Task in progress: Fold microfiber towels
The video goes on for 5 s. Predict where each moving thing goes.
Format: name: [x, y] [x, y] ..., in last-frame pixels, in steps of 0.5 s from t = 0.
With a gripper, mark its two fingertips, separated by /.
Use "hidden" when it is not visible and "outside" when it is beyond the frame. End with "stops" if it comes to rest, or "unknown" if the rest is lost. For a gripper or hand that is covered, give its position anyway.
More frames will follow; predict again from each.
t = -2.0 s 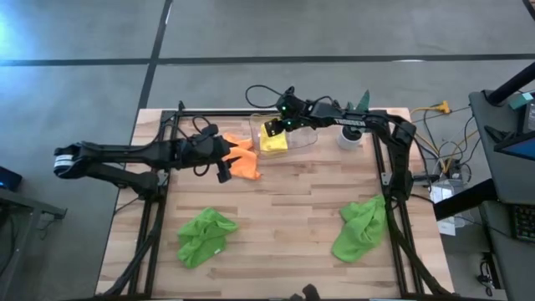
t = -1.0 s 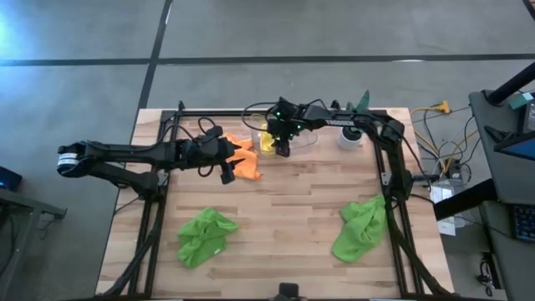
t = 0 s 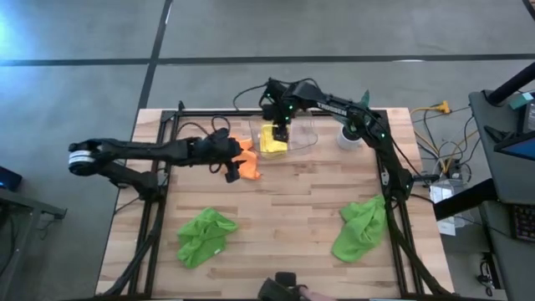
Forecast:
yellow towel: [273, 139] [273, 139] [275, 137] [272, 135] [272, 135] [271, 133] [270, 131] stops
robot's left gripper: [243, 150]/[246, 159] [251, 144]/[254, 151] [257, 141]/[261, 149] [251, 141]/[255, 149] [243, 139]/[246, 147] [240, 140]/[244, 148] [240, 140]/[244, 148] [240, 140]/[244, 148] [236, 140]/[240, 149] [211, 195]/[207, 202] [217, 215]/[213, 224]
robot's right gripper: [274, 135]/[274, 126] [291, 138]/[290, 129] [286, 143]/[285, 134] [284, 139]/[285, 131] [290, 144]/[288, 136] [292, 150]/[291, 143] [286, 146]/[286, 145] [282, 144]/[282, 142] [288, 144]/[289, 139] [296, 180]/[297, 175] [314, 184]/[316, 179]

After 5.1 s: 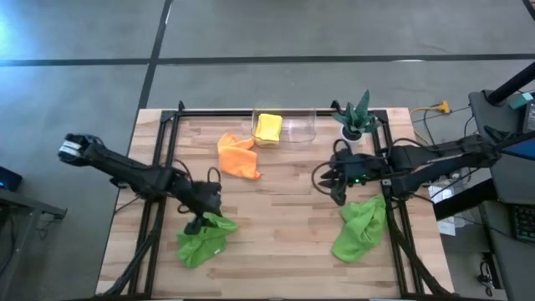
green microfiber towel: [203, 237] [203, 237] [203, 237] [215, 236] [252, 217] [279, 190] [271, 186] [270, 163] [265, 149] [261, 142] [257, 135]
robot's left gripper: [221, 217]/[217, 227] [235, 227]/[232, 237] [235, 225]/[235, 228] [237, 216]/[237, 216] [262, 181]/[262, 181] [269, 162]/[269, 162] [271, 157]/[271, 157] [264, 120]/[264, 120] [265, 107]/[265, 107] [257, 96]/[257, 96] [255, 93]/[255, 93]
robot's right gripper: [319, 183]/[320, 178] [329, 182]/[331, 178] [337, 181]/[338, 176] [337, 182]/[338, 177] [328, 178]/[328, 172] [315, 184]/[314, 173] [293, 188]/[293, 175] [292, 171]/[295, 158] [277, 163]/[285, 152] [278, 169]/[287, 159] [283, 158]/[283, 157]

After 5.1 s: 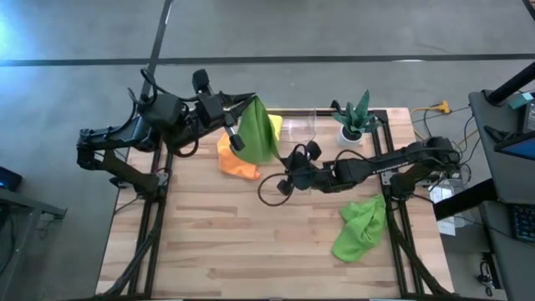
green microfiber towel: [256, 134] [255, 139] [258, 135] [260, 140] [273, 157] [288, 183] [296, 234] [288, 260] [278, 234] [278, 215] [278, 212]
robot's left gripper: [254, 93]/[254, 93] [253, 91]/[253, 91] [253, 91]/[253, 91] [249, 93]/[249, 93] [238, 117]/[238, 117] [243, 162]/[243, 162] [243, 248]/[243, 248] [234, 237]/[234, 237] [223, 204]/[223, 204] [230, 178]/[230, 178] [233, 175]/[233, 175]
robot's right gripper: [281, 160]/[282, 159] [276, 165]/[279, 161] [275, 160]/[280, 152] [286, 155]/[286, 155] [328, 146]/[328, 146] [347, 188]/[347, 188] [354, 237]/[354, 237] [340, 232]/[340, 232] [326, 205]/[326, 205] [322, 183]/[322, 183] [320, 184]/[320, 184]

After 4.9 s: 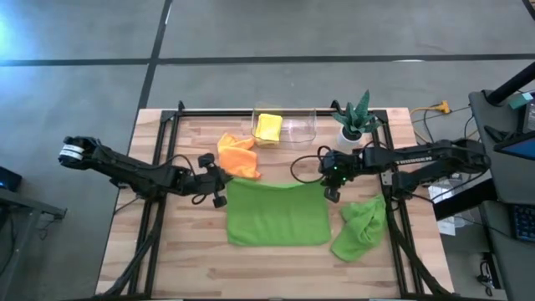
green microfiber towel: [278, 212] [278, 212] [278, 212] [278, 217] [278, 220] [279, 223] stops
robot's left gripper: [233, 176]/[233, 176] [234, 175]/[234, 175] [237, 177]/[237, 177] [237, 190]/[237, 190] [237, 209]/[237, 209] [235, 220]/[235, 220] [234, 224]/[234, 224] [234, 225]/[233, 229] [236, 213]/[236, 225] [239, 209]/[239, 219] [239, 210]/[239, 220]
robot's right gripper: [321, 184]/[321, 184] [319, 185]/[319, 185] [322, 190]/[322, 189] [325, 205]/[325, 205] [325, 218]/[325, 218] [330, 225]/[330, 224] [323, 234]/[323, 234] [323, 240]/[323, 239] [324, 239]/[324, 239] [324, 239]/[324, 239] [330, 245]/[330, 241]

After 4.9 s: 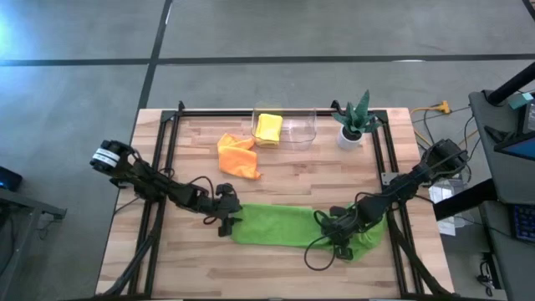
green microfiber towel: [283, 226] [278, 225] [271, 222] [272, 222] [273, 224] [271, 224] [270, 224] [269, 224] [269, 223] [269, 222] [268, 217]
robot's left gripper: [240, 209]/[240, 220] [230, 209]/[231, 219] [234, 203]/[234, 213] [234, 208]/[234, 218] [230, 216]/[229, 226] [231, 213]/[230, 224] [240, 210]/[236, 221] [232, 208]/[228, 218] [231, 208]/[227, 218] [232, 213]/[229, 223] [228, 228]/[228, 238]
robot's right gripper: [330, 244]/[330, 241] [334, 245]/[333, 238] [311, 229]/[311, 222] [307, 231]/[308, 217] [311, 231]/[313, 214] [314, 227]/[315, 209] [301, 226]/[308, 212] [288, 243]/[295, 229] [295, 240]/[309, 235] [303, 227]/[316, 219] [301, 205]/[310, 193]

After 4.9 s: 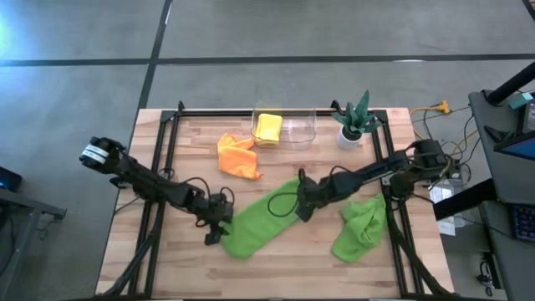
green microfiber towel: [267, 218] [272, 211] [273, 210] [274, 213] [277, 226] stops
robot's left gripper: [230, 224]/[229, 234] [242, 240]/[243, 250] [249, 212]/[249, 222] [245, 239]/[244, 244] [269, 264]/[268, 269] [269, 215]/[270, 220] [262, 186]/[263, 190] [258, 192]/[258, 195] stops
robot's right gripper: [301, 209]/[311, 198] [301, 196]/[308, 182] [301, 198]/[308, 184] [308, 198]/[315, 185] [313, 199]/[319, 185] [305, 201]/[314, 198] [306, 180]/[316, 184] [293, 184]/[301, 187] [294, 184]/[302, 187] [299, 186]/[308, 189] [298, 187]/[307, 189]

